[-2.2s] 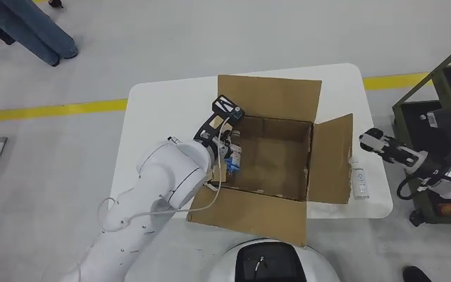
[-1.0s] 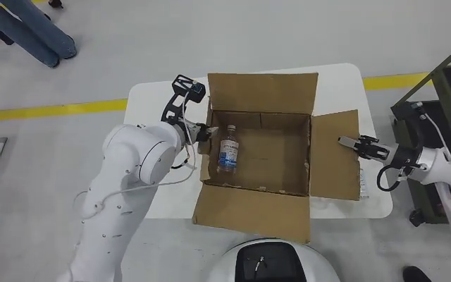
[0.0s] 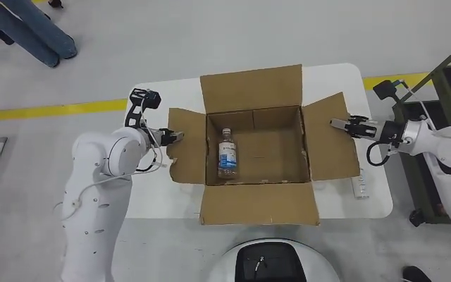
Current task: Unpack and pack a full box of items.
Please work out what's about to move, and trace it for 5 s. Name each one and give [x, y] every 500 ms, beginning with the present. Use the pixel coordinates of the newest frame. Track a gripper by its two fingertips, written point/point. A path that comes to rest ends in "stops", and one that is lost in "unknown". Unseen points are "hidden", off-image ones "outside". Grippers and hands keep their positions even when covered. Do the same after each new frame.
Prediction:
small white spray bottle: [359, 180] [359, 180] [359, 180] [359, 180] [359, 180] [359, 180] [359, 180] [360, 180] [361, 176] [390, 120] [382, 120]
robot's right gripper: [330, 122]/[330, 122] [332, 116]/[341, 113] [374, 138]/[406, 130] [395, 167]/[399, 166] [383, 171]/[384, 171] [353, 174]/[373, 171] [345, 180]/[375, 176] [342, 182]/[375, 177] [349, 180]/[360, 178] [379, 119]/[389, 120] [370, 120]/[376, 118]

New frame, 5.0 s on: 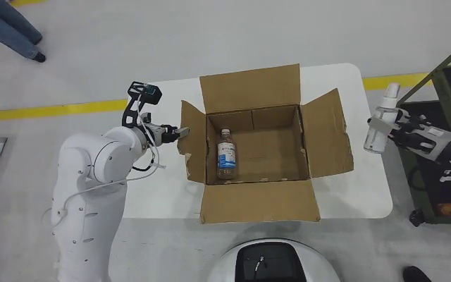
small white spray bottle: [382, 120] [359, 116] [310, 128] [278, 138] [271, 142] [263, 146] [254, 149] [253, 150] [255, 150] [252, 151] [251, 151]
robot's right gripper: [370, 120]/[376, 118] [345, 118]/[353, 113] [276, 134]/[285, 130] [272, 138]/[280, 135] [257, 147]/[265, 145] [245, 152]/[253, 152] [240, 153]/[254, 151] [229, 139]/[263, 132] [332, 93]/[347, 90] [372, 129]/[372, 129] [296, 131]/[296, 131]

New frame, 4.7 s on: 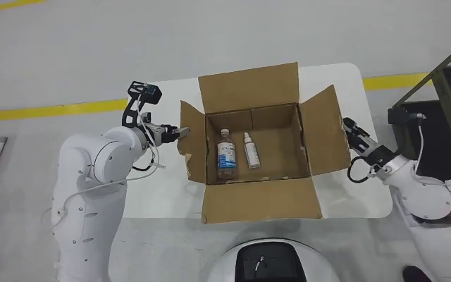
brown cardboard box: [257, 145] [256, 145] [256, 145] [256, 145] [256, 145] [256, 145] [256, 145] [256, 146] [256, 154] [257, 162] [257, 162]
robot's left gripper: [148, 120]/[191, 132] [148, 120]/[191, 132] [140, 114]/[184, 127] [147, 132]/[172, 137] [200, 134]/[201, 134] [228, 142]/[228, 143] [228, 142]/[229, 142] [226, 143]/[226, 143] [220, 140]/[228, 147] [190, 129]/[224, 157] [182, 131]/[217, 158]
robot's right gripper: [335, 123]/[335, 123] [280, 142]/[280, 142] [280, 140]/[280, 140] [277, 140]/[278, 140] [296, 120]/[296, 120] [339, 89]/[339, 89] [308, 84]/[308, 84] [294, 82]/[294, 82] [290, 87]/[290, 87] [275, 107]/[275, 107] [264, 126]/[264, 125]

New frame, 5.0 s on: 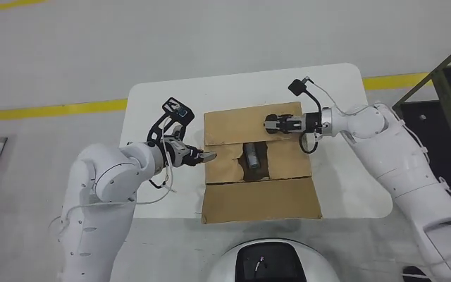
brown cardboard box: [257, 162] [257, 162] [257, 162] [257, 162] [258, 163] [258, 159] [259, 153] [259, 149] stops
robot's left gripper: [182, 131]/[217, 158] [166, 127]/[199, 163] [159, 166]/[183, 205] [176, 171]/[198, 214] [175, 156]/[200, 199] [184, 171]/[203, 214] [189, 153]/[213, 196] [193, 139]/[221, 175] [192, 136]/[221, 168] [160, 151]/[192, 178] [181, 149]/[210, 177]
robot's right gripper: [264, 126]/[264, 125] [262, 125]/[262, 125] [259, 131]/[259, 131] [258, 132]/[258, 132] [257, 133]/[257, 133] [258, 134]/[258, 134] [255, 133]/[255, 133] [258, 120]/[258, 120] [252, 132]/[252, 132] [250, 129]/[250, 129] [249, 130]/[249, 130]

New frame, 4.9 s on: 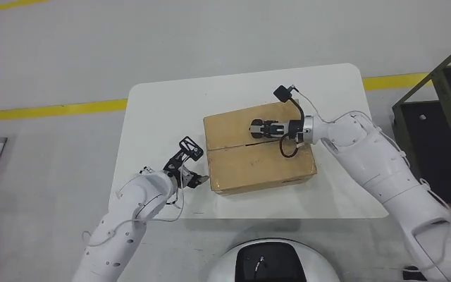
brown cardboard box: [259, 148] [259, 148] [259, 148] [259, 148] [261, 147] [268, 145] [252, 145] [263, 149] [263, 149] [267, 148] [269, 146]
robot's left gripper: [180, 152]/[209, 180] [180, 136]/[211, 158] [165, 128]/[203, 148] [165, 136]/[201, 162] [175, 140]/[208, 170] [191, 132]/[221, 167] [165, 134]/[199, 161] [151, 135]/[186, 161] [174, 140]/[203, 171] [191, 138]/[216, 172] [191, 139]/[216, 173]
robot's right gripper: [249, 130]/[249, 130] [248, 130]/[248, 130] [248, 129]/[249, 129] [252, 121]/[252, 120] [248, 124]/[248, 124] [243, 130]/[243, 130] [226, 125]/[226, 125] [217, 138]/[217, 138] [220, 139]/[220, 139] [224, 150]/[224, 150] [234, 146]/[235, 146]

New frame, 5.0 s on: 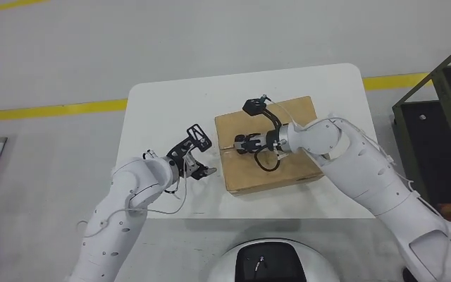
robot's left gripper: [191, 139]/[216, 173] [187, 143]/[213, 173] [202, 148]/[218, 164] [212, 150]/[220, 160] [206, 148]/[206, 148] [198, 141]/[199, 141] [189, 132]/[206, 150] [163, 130]/[196, 158] [175, 146]/[203, 178] [185, 148]/[212, 175] [187, 144]/[210, 162]

